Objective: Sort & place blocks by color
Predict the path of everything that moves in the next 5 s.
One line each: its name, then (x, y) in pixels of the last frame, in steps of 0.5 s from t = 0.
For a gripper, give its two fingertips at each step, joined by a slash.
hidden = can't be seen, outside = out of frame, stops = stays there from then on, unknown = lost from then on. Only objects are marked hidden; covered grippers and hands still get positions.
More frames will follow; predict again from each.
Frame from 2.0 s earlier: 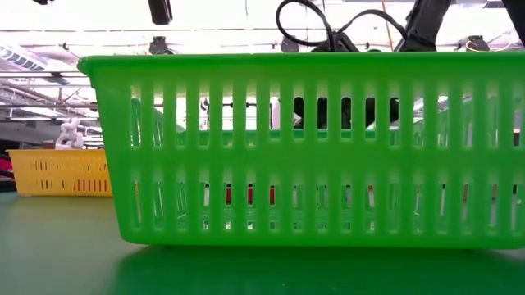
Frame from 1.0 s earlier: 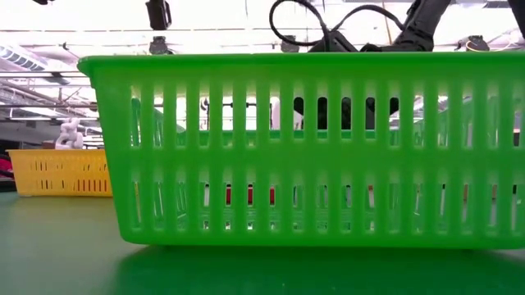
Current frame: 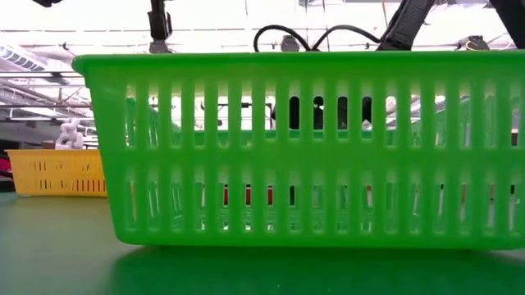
left gripper: outside outside outside outside outside outside outside (223, 20)/(226, 3) (225, 41)/(228, 26) (223, 47)/(227, 33) (219, 48)/(224, 34)
right gripper: (290, 198)/(330, 198) (292, 193)/(332, 193) (293, 188)/(334, 188) (294, 182)/(336, 182) (295, 176)/(336, 176) (295, 179)/(333, 179) (301, 178)/(327, 178) (330, 115)/(355, 115) (323, 86)/(351, 86) (318, 84)/(353, 84) (315, 86)/(359, 86)

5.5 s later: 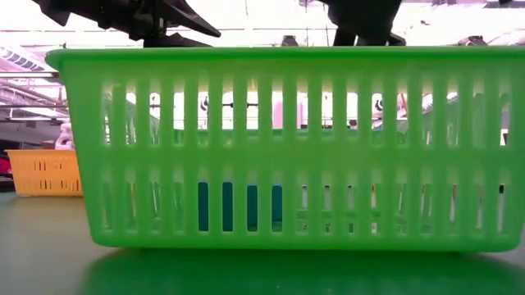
left gripper: (215, 49)/(221, 35) (196, 78)/(213, 66) (178, 107)/(205, 97) (156, 126)/(190, 120) (141, 139)/(179, 137) (139, 154)/(179, 153) (138, 168)/(179, 168) (138, 168)/(179, 168) (138, 170)/(177, 170) stops
right gripper: (312, 88)/(365, 88) (324, 88)/(372, 89) (336, 88)/(379, 90) (331, 92)/(365, 93) (322, 97)/(348, 99) (322, 102)/(347, 105) (322, 107)/(346, 111) (322, 107)/(346, 111) (322, 107)/(346, 111) (324, 110)/(348, 113) (338, 135)/(364, 138)

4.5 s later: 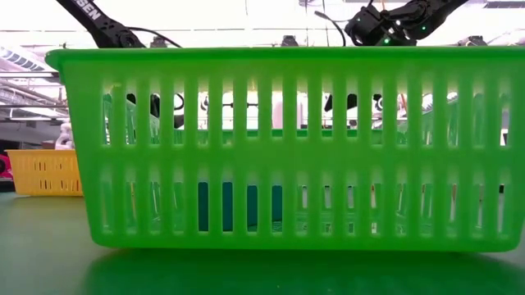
orange-red block: hidden hidden hidden hidden hidden hidden hidden (156, 102) (125, 117) (95, 132) (75, 147)
left gripper: (138, 170)/(177, 170) (138, 174)/(176, 174) (141, 184)/(177, 184) (144, 193)/(179, 193) (150, 193)/(173, 193) (151, 184)/(170, 184) (149, 143)/(169, 143) (146, 102)/(167, 101) (118, 117)/(137, 114) (90, 132)/(107, 128) (78, 144)/(97, 138)
right gripper: (324, 110)/(348, 113) (338, 135)/(364, 138) (338, 135)/(364, 138) (338, 135)/(364, 138) (338, 135)/(364, 138) (338, 135)/(364, 138) (338, 135)/(364, 138) (338, 135)/(364, 138) (333, 134)/(362, 138) (327, 133)/(359, 138) (321, 135)/(356, 140)

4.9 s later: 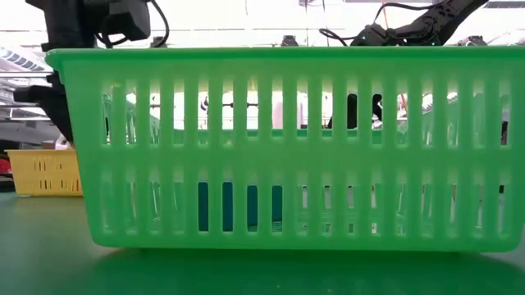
left gripper: (71, 145)/(89, 139) (108, 140)/(128, 133) (146, 134)/(168, 127) (168, 131)/(192, 123) stops
right gripper: (323, 133)/(358, 138) (312, 146)/(349, 149) (302, 160)/(341, 161) (299, 181)/(340, 181) (302, 195)/(346, 195) (302, 195)/(346, 195) (305, 197)/(348, 197) (309, 199)/(347, 199) stops

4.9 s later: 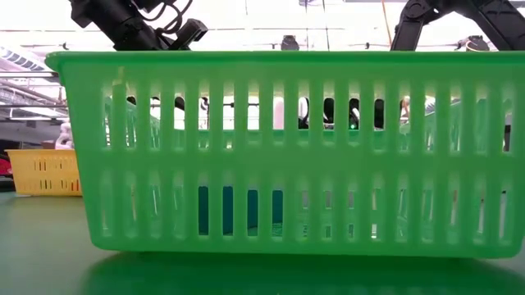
left gripper: (169, 135)/(193, 127) (169, 135)/(193, 127) (169, 135)/(193, 127) (169, 135)/(193, 127) (169, 135)/(193, 127) (185, 133)/(212, 120) (191, 126)/(215, 113) (194, 121)/(216, 108) (193, 120)/(214, 107) (184, 122)/(212, 111) (170, 127)/(207, 121)
right gripper: (312, 200)/(345, 200) (311, 200)/(342, 200) (310, 201)/(340, 201) (295, 199)/(320, 199) (295, 188)/(320, 188) (295, 135)/(315, 139) (392, 100)/(412, 101) outside outside outside (468, 86)/(496, 88)

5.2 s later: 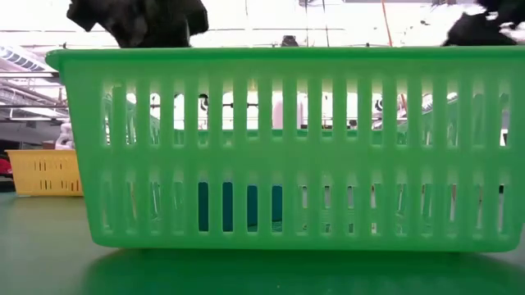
red block: hidden hidden hidden hidden hidden hidden hidden (302, 91) (306, 88) (357, 64) (421, 35)
left gripper: (164, 129)/(203, 125) (168, 164)/(213, 161) (176, 170)/(220, 166) (184, 176)/(227, 172) (217, 195)/(250, 190) (230, 195)/(250, 190) (231, 147)/(249, 141) (294, 102)/(304, 83) (299, 99)/(308, 81) stops
right gripper: (468, 86)/(496, 88) (406, 88)/(439, 92) (399, 88)/(432, 92) (392, 88)/(425, 92) (390, 88)/(422, 92) (387, 88)/(420, 92) (373, 88)/(386, 107) (336, 75)/(343, 98) (306, 78)/(310, 107) (349, 61)/(356, 78) (410, 39)/(421, 40)

